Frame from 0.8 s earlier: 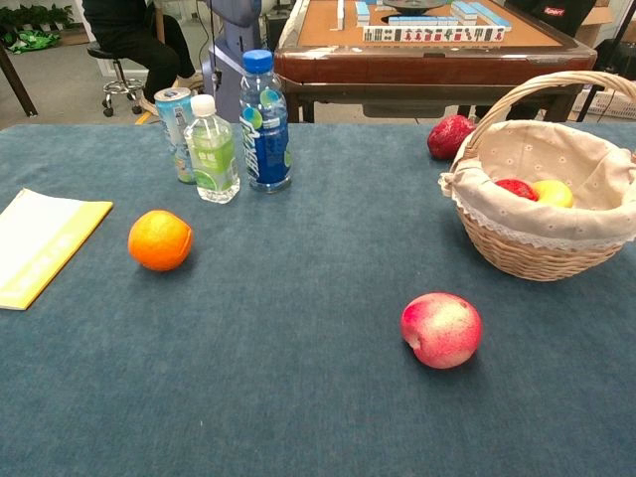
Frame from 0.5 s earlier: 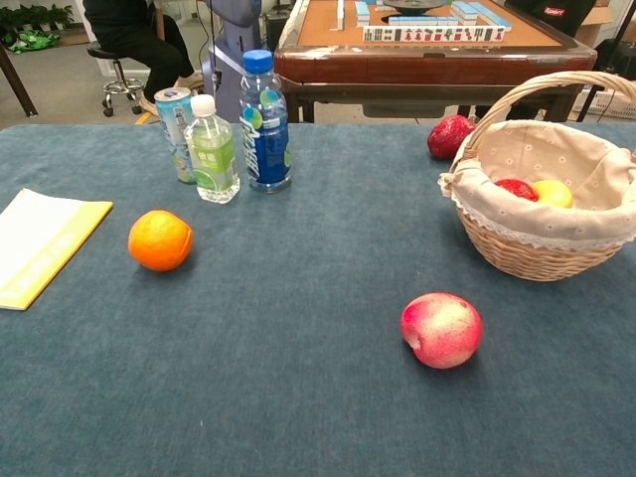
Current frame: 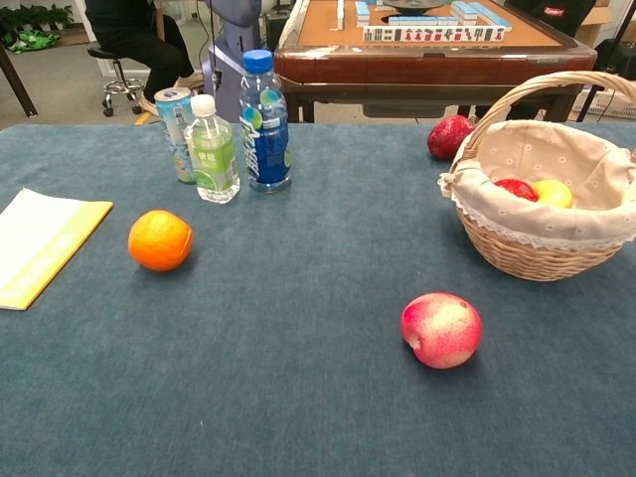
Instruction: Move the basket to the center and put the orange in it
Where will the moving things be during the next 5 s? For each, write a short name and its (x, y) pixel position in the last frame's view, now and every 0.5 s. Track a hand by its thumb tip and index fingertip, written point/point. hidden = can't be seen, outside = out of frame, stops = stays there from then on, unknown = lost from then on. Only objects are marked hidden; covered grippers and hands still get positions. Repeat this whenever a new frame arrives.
wicker basket with cloth lining: (549, 187) (549, 187) (561, 188) (529, 171) (421, 141) (348, 149) (315, 173) (313, 178) stops
yellow banana: (550, 200) (550, 200) (564, 200) (534, 187) (429, 162) (360, 167) (322, 185) (318, 189) stops
red-orange mango: (514, 195) (514, 195) (526, 196) (494, 180) (393, 153) (326, 160) (293, 183) stops
left robot hand: outside outside outside outside outside outside outside outside (0, 234)/(3, 147) (41, 260)/(97, 178) (107, 263)/(149, 192)
right robot hand: outside (608, 133)/(551, 26) (562, 135)/(549, 76) (503, 108)/(522, 82) (399, 59)/(425, 42) (324, 75)/(342, 57) (307, 111)/(300, 56) (368, 102)/(346, 10) (551, 58)/(556, 0) outside outside

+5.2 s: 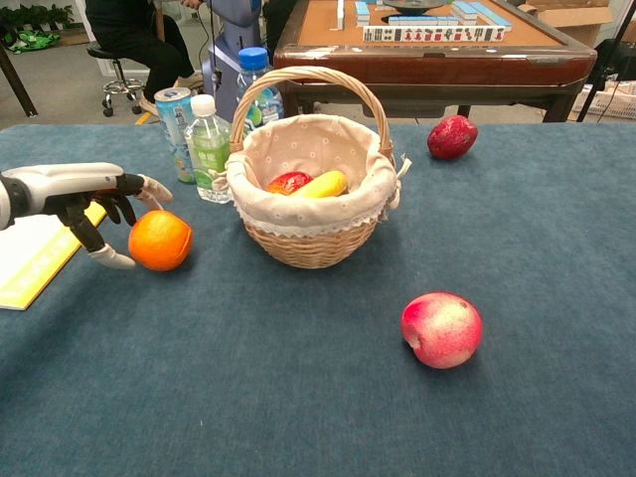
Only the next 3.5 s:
orange: (160, 241) (161, 232) (126, 196) (148, 126) (219, 133) (261, 157) (302, 155) (311, 154)
left robot hand: (133, 264)/(170, 198) (153, 255)/(170, 206) (118, 222)/(137, 170) (139, 161)/(162, 92) (209, 170)/(232, 98) (231, 165)/(254, 73) (170, 155)/(191, 54) outside

